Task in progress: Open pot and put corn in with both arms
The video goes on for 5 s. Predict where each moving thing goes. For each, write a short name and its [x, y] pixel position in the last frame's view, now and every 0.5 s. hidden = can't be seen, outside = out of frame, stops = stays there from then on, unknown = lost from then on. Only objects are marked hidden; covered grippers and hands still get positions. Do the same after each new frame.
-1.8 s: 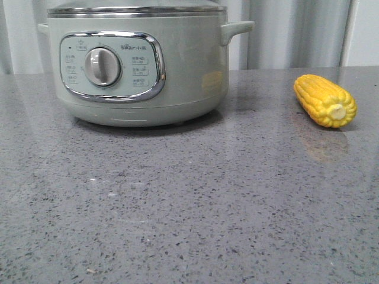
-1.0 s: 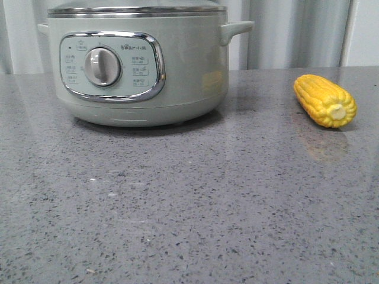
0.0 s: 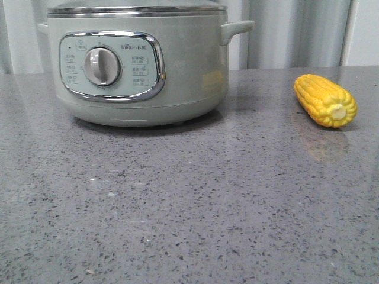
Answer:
glass pot lid with steel rim: [137, 7] [137, 7] [137, 7] [137, 7] [137, 7] [137, 7] [137, 7] hidden hidden hidden [1, 125]

